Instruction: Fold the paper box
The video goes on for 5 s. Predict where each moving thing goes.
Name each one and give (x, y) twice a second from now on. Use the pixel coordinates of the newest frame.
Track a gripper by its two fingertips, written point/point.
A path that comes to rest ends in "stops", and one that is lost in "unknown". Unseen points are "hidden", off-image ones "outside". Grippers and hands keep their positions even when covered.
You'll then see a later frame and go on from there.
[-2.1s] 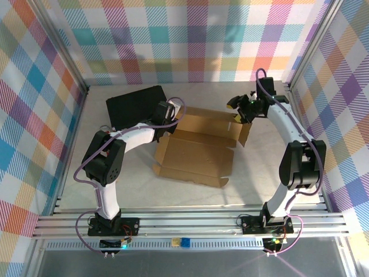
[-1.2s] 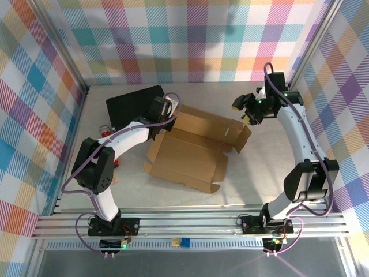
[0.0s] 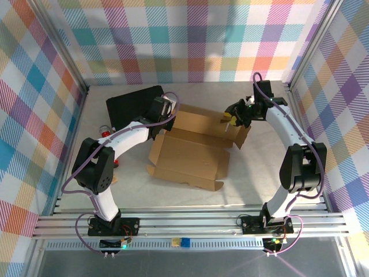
brown cardboard box: (196, 145) (198, 135) (198, 120) (198, 110) (198, 109) (198, 108) (196, 108) (194, 109) (195, 112) (193, 135) (191, 151)
robot's left gripper: (168, 117)/(168, 117) (163, 113)/(164, 113) (158, 106)/(159, 106) (160, 104)/(160, 104) (160, 105)/(160, 104) (160, 105)/(160, 104) (160, 106)/(160, 106) (158, 106)/(158, 106) (155, 107)/(156, 106) (159, 121)/(159, 121) (156, 127)/(157, 127)
robot's right gripper: (225, 115)/(227, 120) (249, 101)/(255, 112) (250, 122)/(253, 130) (241, 105)/(244, 115) (236, 95)/(239, 106) (233, 92)/(237, 103) (224, 91)/(229, 102) (224, 95)/(231, 104) (239, 84)/(250, 87) (233, 117)/(245, 119) (233, 132)/(242, 134)

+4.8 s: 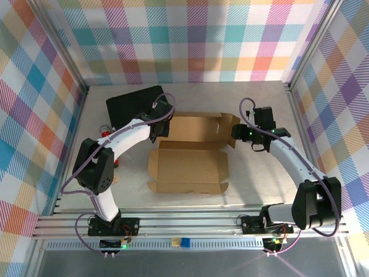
brown cardboard box: (191, 152) (190, 149) (189, 148) (188, 148) (188, 147) (187, 146) (185, 145) stops
robot's left gripper: (157, 128)/(158, 129) (156, 125)/(157, 125) (156, 125)/(157, 125) (156, 125)/(156, 125) (156, 124)/(156, 124) (155, 125)/(155, 125) (151, 124)/(151, 124) (151, 123)/(152, 123) (152, 122)/(153, 122) stops
robot's right gripper: (234, 132)/(244, 134) (231, 132)/(238, 133) (231, 125)/(231, 125) (227, 128)/(227, 128) (216, 125)/(216, 125) (212, 122)/(213, 123) (207, 114)/(218, 116) (237, 120)/(241, 123) (221, 121)/(224, 123) (214, 123)/(217, 124) (209, 122)/(214, 123)

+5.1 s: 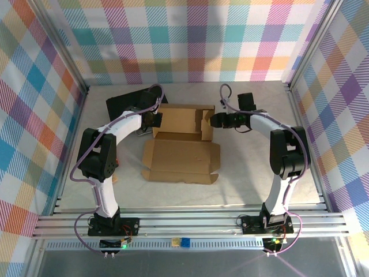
brown cardboard box: (182, 144) (181, 143) (182, 141) (184, 139) (188, 141) (189, 149) (189, 152) stops
robot's left gripper: (154, 120)/(154, 120) (153, 120)/(153, 120) (152, 121)/(152, 121) (153, 120)/(153, 120) (156, 121)/(156, 121) (157, 128)/(157, 128) (158, 131)/(158, 131) stops
robot's right gripper: (208, 123)/(214, 123) (208, 121)/(211, 121) (207, 118)/(210, 117) (209, 114)/(210, 114) (216, 117)/(217, 117) (218, 126)/(219, 126) (218, 130)/(221, 130) stops

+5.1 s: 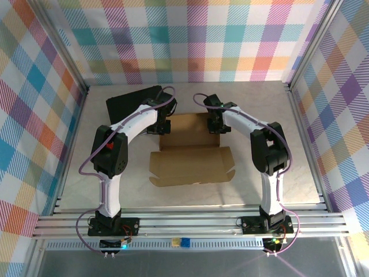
brown cardboard box: (191, 151) (191, 151) (193, 150) (194, 149) (191, 150) (192, 148) (193, 147) (193, 143) (197, 141) (210, 128) (222, 122)
robot's left gripper: (158, 133)/(158, 133) (158, 131)/(159, 131) (157, 133)/(161, 133) (161, 136)/(162, 136) (160, 137)/(161, 137) (160, 137)/(160, 137) (161, 136)/(161, 136) (159, 133)/(167, 133) (159, 119)/(170, 118) (151, 98)/(163, 92) (174, 128)/(186, 126)
robot's right gripper: (217, 131)/(220, 130) (220, 130)/(220, 130) (221, 132)/(222, 131) (222, 134)/(223, 134) (219, 136)/(227, 136) (220, 140)/(222, 140) (221, 138)/(222, 138) (223, 142)/(224, 142) (227, 146)/(228, 146) (234, 153)/(235, 154) (230, 154)/(230, 155)

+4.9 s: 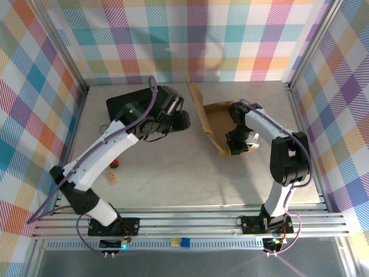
brown cardboard box: (220, 122) (225, 122) (225, 120) (224, 119) (223, 119) (214, 121) (202, 119) (201, 121) stops
robot's left gripper: (173, 123)/(185, 120) (192, 133)/(209, 130) (197, 139)/(213, 131) (202, 137)/(208, 133) (202, 135)/(202, 135) (190, 131)/(190, 131) (169, 123)/(169, 123) (164, 123)/(164, 123) (163, 119)/(163, 119) (161, 117)/(161, 117) (161, 117)/(161, 117)
robot's right gripper: (231, 153)/(232, 154) (225, 152)/(225, 153) (221, 151)/(221, 152) (220, 152)/(220, 153) (219, 153)/(219, 153) (218, 128)/(221, 146) (230, 106)/(242, 115) (222, 112)/(234, 109) (223, 105)/(234, 99) (226, 101)/(235, 95) (220, 97)/(224, 94)

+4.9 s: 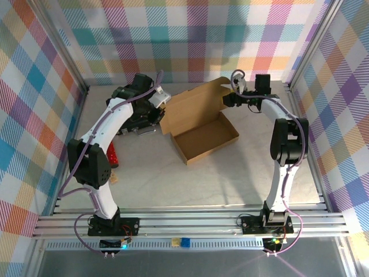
brown cardboard box: (199, 120) (198, 122) (195, 124) (193, 122) (190, 122) (189, 123) (189, 122) (188, 119) (187, 119) (188, 124) (190, 128)
robot's left gripper: (161, 117)/(161, 117) (158, 112)/(165, 117) (153, 110)/(166, 115) (147, 115)/(158, 117) (149, 111)/(160, 113) (144, 111)/(157, 113) (147, 115)/(157, 116) (160, 113)/(161, 113) (158, 115)/(158, 115) (159, 119)/(159, 119) (160, 125)/(160, 125)
robot's right gripper: (220, 98)/(226, 93) (222, 99)/(222, 99) (224, 106)/(224, 106) (223, 107)/(224, 107) (220, 108)/(220, 108) (220, 108)/(220, 108) (220, 109)/(220, 109) (218, 109)/(218, 109) (216, 108)/(217, 108) (216, 109)/(216, 109) (217, 111)/(218, 111)

